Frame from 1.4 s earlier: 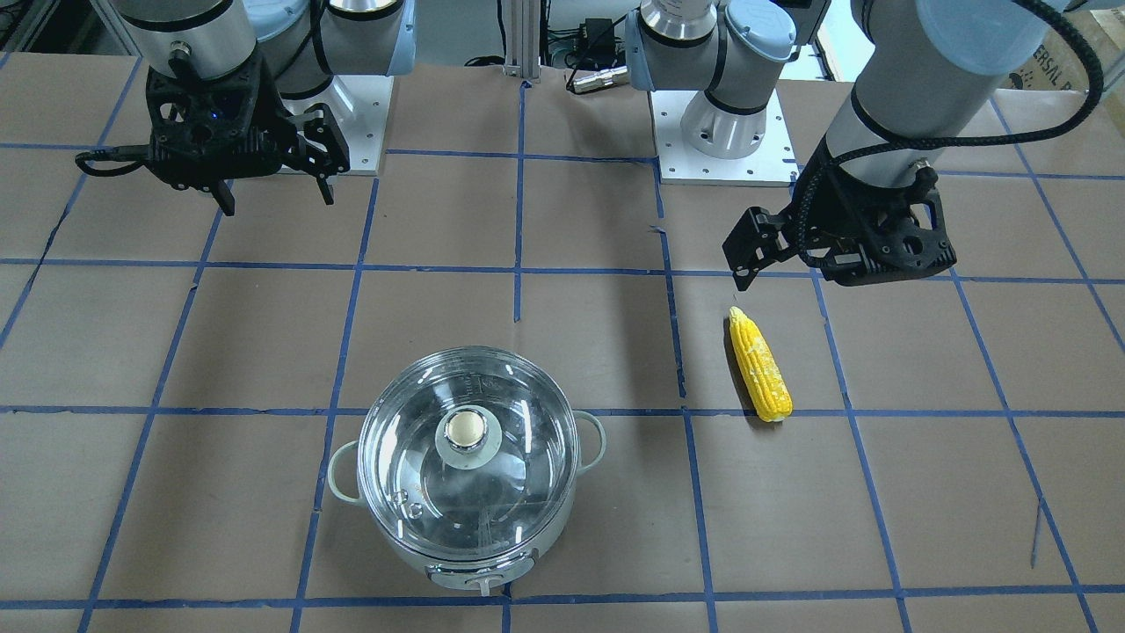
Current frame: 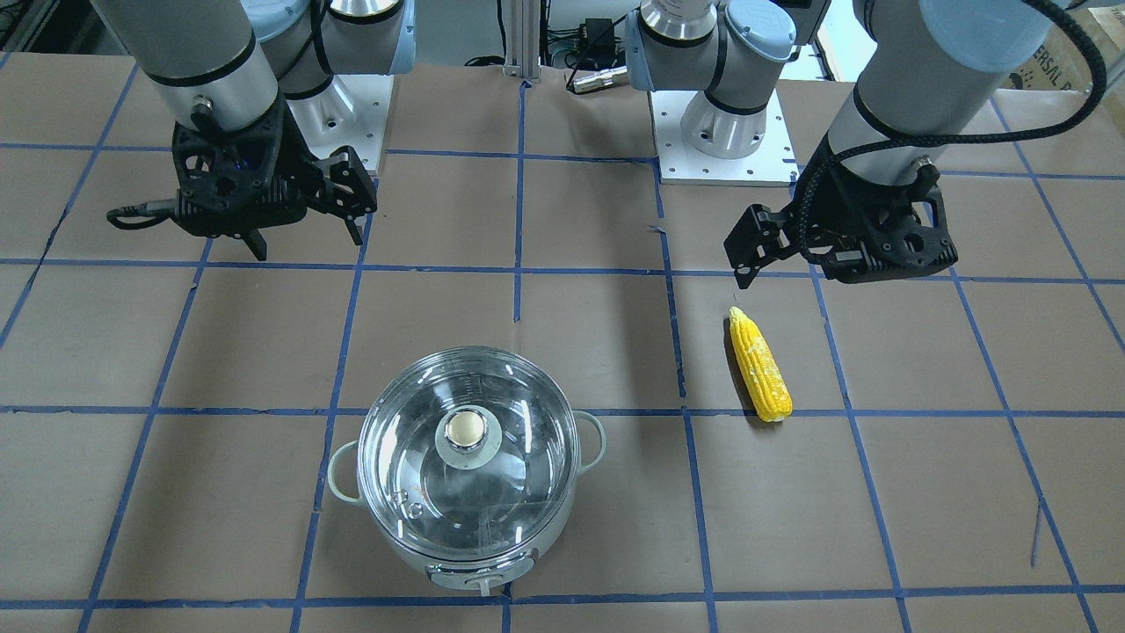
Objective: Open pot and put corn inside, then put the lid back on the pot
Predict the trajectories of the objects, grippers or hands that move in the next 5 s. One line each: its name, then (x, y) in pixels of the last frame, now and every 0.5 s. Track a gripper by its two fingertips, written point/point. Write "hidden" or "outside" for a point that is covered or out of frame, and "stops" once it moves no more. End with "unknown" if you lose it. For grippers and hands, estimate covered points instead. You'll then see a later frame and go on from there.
glass pot lid with knob: (468, 450) (468, 450) (468, 450) (468, 450) (468, 450) (468, 450) (468, 450) (462, 451) (456, 453) (426, 432) (356, 373)
robot's left gripper: (822, 273)/(744, 282) (827, 273)/(748, 282) (831, 274)/(752, 283) (835, 277)/(756, 285) (837, 280)/(758, 289) (843, 283)/(763, 288) (858, 304)/(783, 303) (832, 337)/(763, 342) (809, 356)/(746, 363) (794, 353)/(734, 359) (783, 354)/(726, 359)
robot's right gripper: (364, 244)/(277, 257) (419, 318)/(330, 335) (489, 401)/(402, 417) (511, 445)/(426, 461) (510, 446)/(426, 463) (510, 442)/(430, 459) (508, 435)/(438, 451) (498, 434)/(450, 445) (492, 432)/(449, 442) (461, 425)/(413, 435) (381, 362)/(326, 372)

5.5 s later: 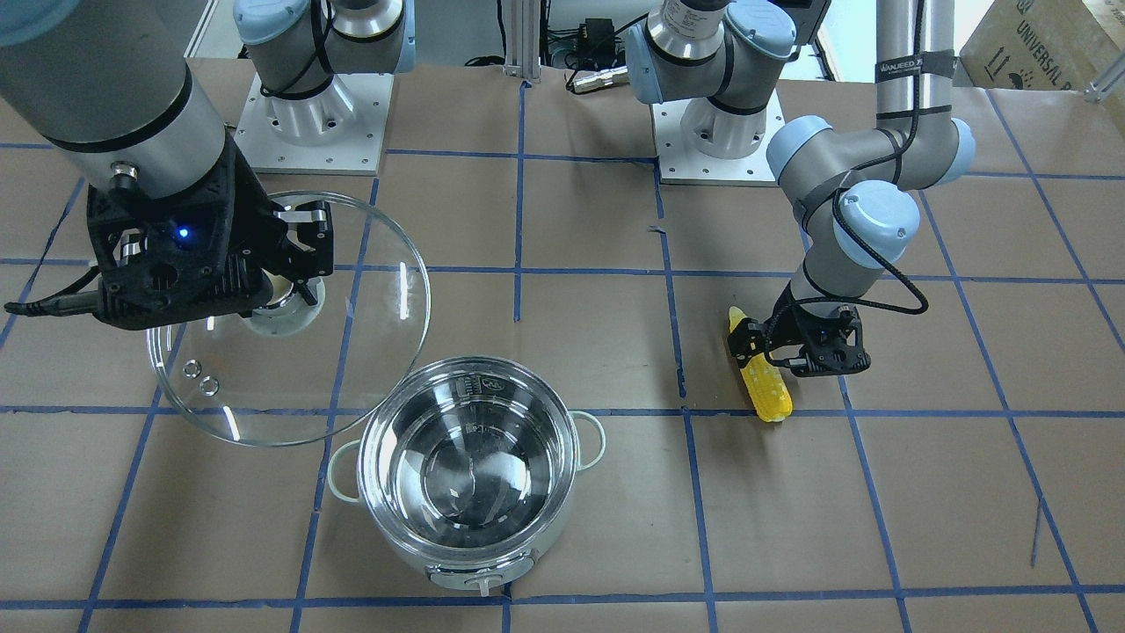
glass pot lid with knob: (290, 318) (298, 287) (304, 260) (306, 246) (307, 232) (305, 226) (299, 233) (293, 239) (289, 244) (288, 247) (293, 261)
yellow corn cob: (759, 366) (759, 366) (762, 366) (771, 367) (780, 367) (746, 377) (645, 403) (544, 428) (485, 450) (465, 471) (459, 475)
robot's left gripper: (799, 356)/(742, 361) (798, 360)/(742, 365) (788, 368)/(739, 372) (777, 372)/(753, 374) (791, 373)/(776, 374) (744, 373)/(725, 376) (582, 381)/(562, 386) (520, 421)/(501, 426) (514, 454)/(494, 458) (541, 447)/(469, 463) (586, 455)/(504, 461)
robot's right gripper: (319, 301)/(262, 312) (329, 259)/(277, 269) (326, 236)/(278, 244) (331, 216)/(285, 223) (331, 207)/(286, 214) (324, 210)/(279, 215) (323, 211)/(277, 216) (319, 217)/(273, 222) (314, 224)/(267, 229) (314, 228)/(266, 233) (315, 233)/(267, 238)

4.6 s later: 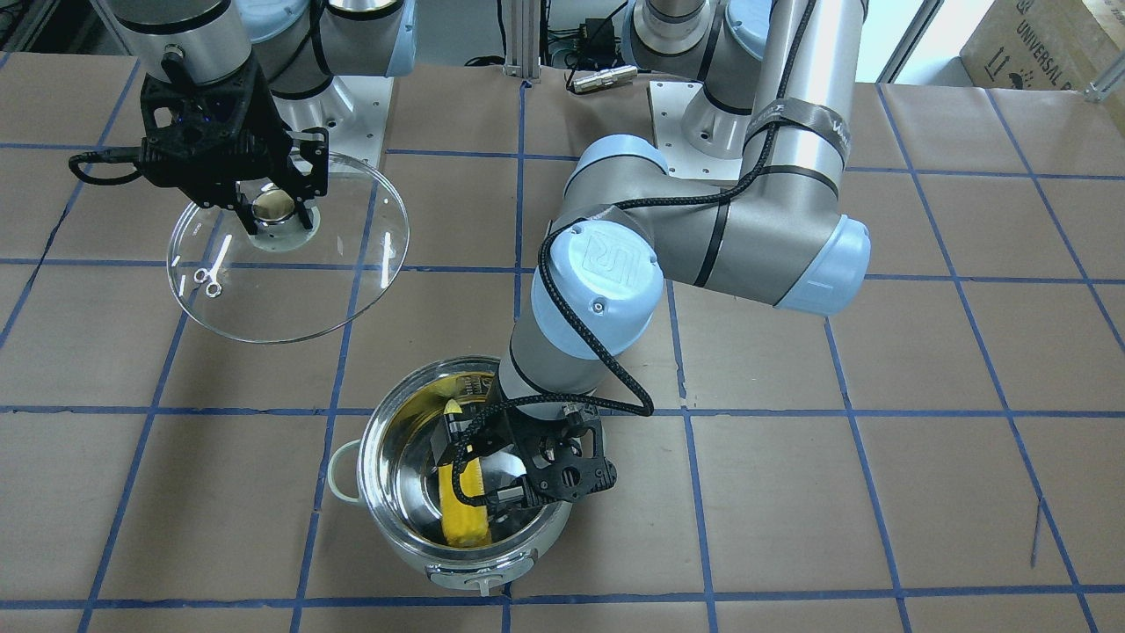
glass pot lid with knob: (288, 248) (294, 264) (300, 280) (323, 308) (353, 340) (383, 374) (409, 416) (431, 442) (447, 445) (461, 447) (463, 448)
robot's left gripper: (544, 446)/(468, 462) (615, 459)/(533, 460) (763, 414)/(679, 410) (810, 345)/(726, 343) (796, 298)/(719, 297) (799, 299)/(722, 299) (804, 300)/(728, 302) stops
robot's right gripper: (313, 229)/(265, 234) (317, 238)/(269, 243) (329, 270)/(283, 274) (338, 284)/(294, 288) (366, 316)/(321, 320) (409, 350)/(364, 354) (443, 389)/(398, 393) (460, 427)/(415, 431) (484, 425)/(440, 429) (490, 426)/(447, 429) (494, 428)/(451, 431)

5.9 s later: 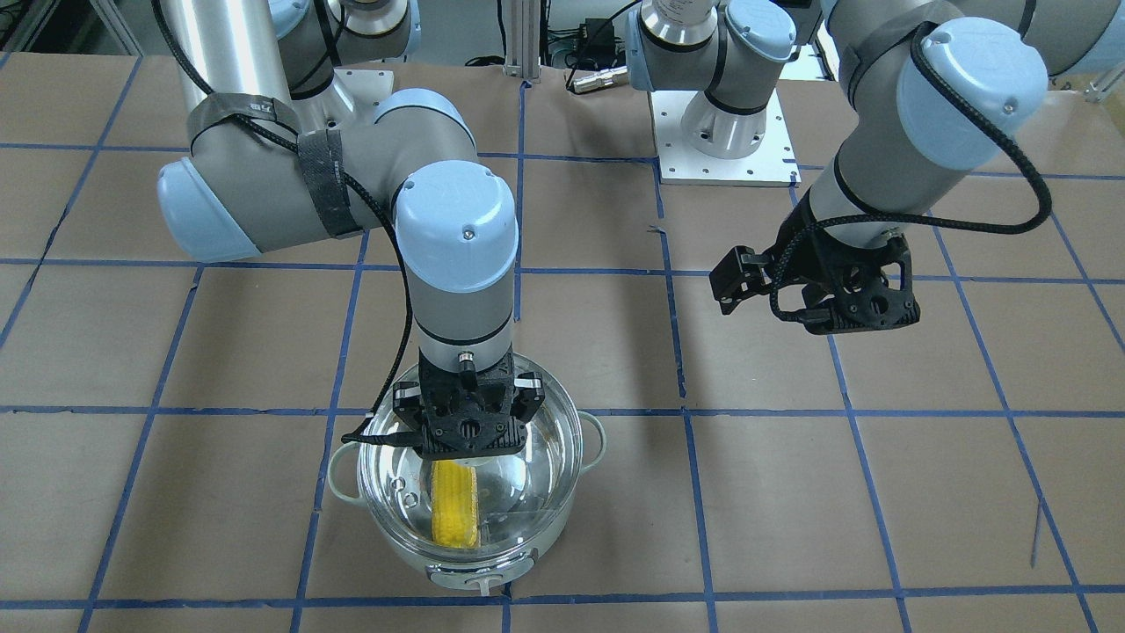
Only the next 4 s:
robot's right gripper: (499, 436)/(456, 439) (496, 435)/(453, 439) (500, 438)/(448, 442) (516, 446)/(431, 452) (464, 436)/(374, 443) (367, 370)/(268, 380) (312, 285)/(220, 292) (305, 256)/(214, 260) (295, 238)/(201, 240)

